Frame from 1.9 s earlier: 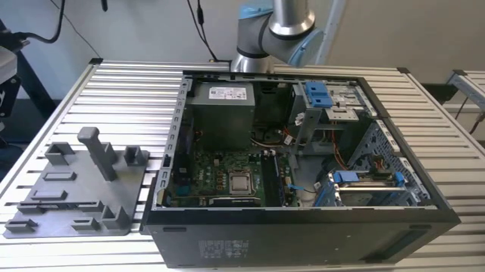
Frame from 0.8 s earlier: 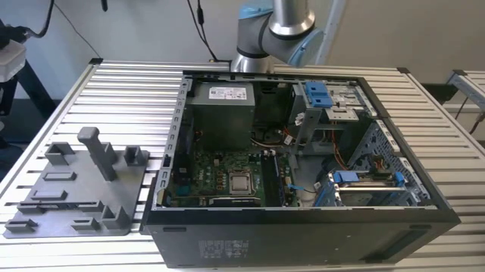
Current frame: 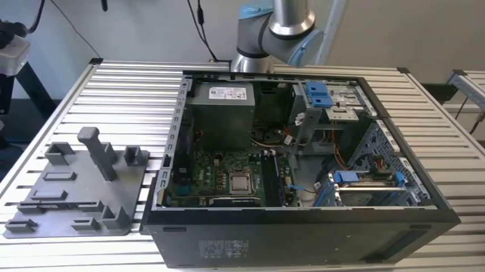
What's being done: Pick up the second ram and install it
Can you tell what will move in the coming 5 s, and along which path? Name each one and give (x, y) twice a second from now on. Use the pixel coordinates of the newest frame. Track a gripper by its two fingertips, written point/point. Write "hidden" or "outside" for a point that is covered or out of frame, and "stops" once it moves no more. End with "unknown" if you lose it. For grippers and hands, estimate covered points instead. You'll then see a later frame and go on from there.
gripper: outside outside outside outside outside (2, 145)/(2, 145) (3, 143)/(3, 143) (3, 143)/(3, 143) (5, 140)/(1, 146) (9, 134)/outside (12, 132)/outside

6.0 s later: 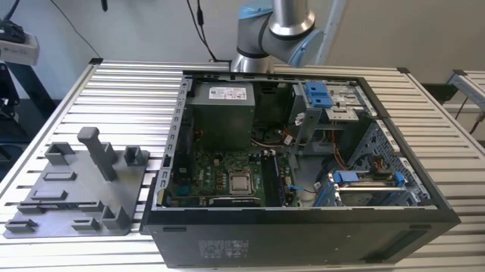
gripper: (17, 136)/(2, 157) (18, 138)/(4, 159) (20, 139)/(5, 161) (22, 142)/(8, 163) (25, 144)/(12, 166) (28, 146)/(14, 167) (29, 149)/(16, 170) (31, 152)/(18, 173) (33, 156)/(21, 176) (36, 159)/(24, 180) (40, 163)/(28, 183)

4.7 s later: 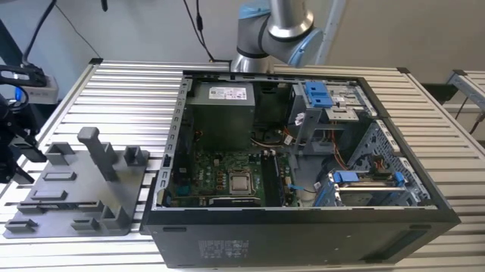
gripper: (37, 161)/(26, 181) (41, 164)/(30, 184) (42, 167)/(32, 187) (43, 169)/(33, 189) (42, 170)/(33, 190) (43, 172)/(33, 192) (43, 174)/(34, 194) (45, 177)/(36, 197) (48, 180)/(39, 200) (49, 182)/(40, 201) (50, 184)/(42, 204)

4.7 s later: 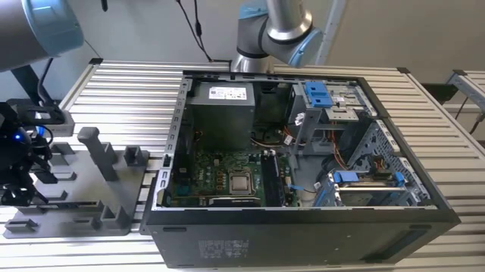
gripper: (49, 183)/(41, 202) (50, 186)/(42, 205) (52, 188)/(44, 208) (54, 191)/(46, 210) (56, 193)/(48, 212) (56, 194)/(49, 213) (56, 195)/(49, 214) (56, 195)/(49, 214) (56, 196)/(49, 215) (56, 196)/(49, 215) (55, 201)/(52, 210)

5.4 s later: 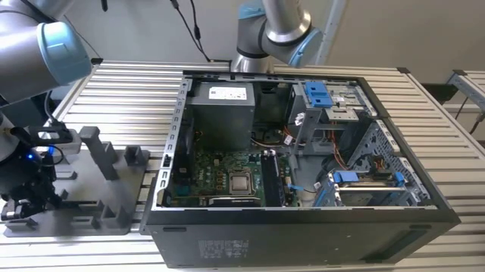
RAM stick: (61, 205) (61, 205) (61, 204) (61, 204) (60, 203) (59, 202) (58, 201) (57, 198) (55, 197) (53, 194) (51, 192)
gripper: (54, 202)/(52, 209) (54, 204)/(53, 207) (54, 204)/(53, 207) (54, 204)/(53, 207) (54, 205)/(53, 207) (53, 204)/(52, 207) (51, 202)/(50, 204) (48, 199)/(47, 202) (47, 198)/(46, 200) (44, 194)/(43, 197) (42, 192)/(40, 194)

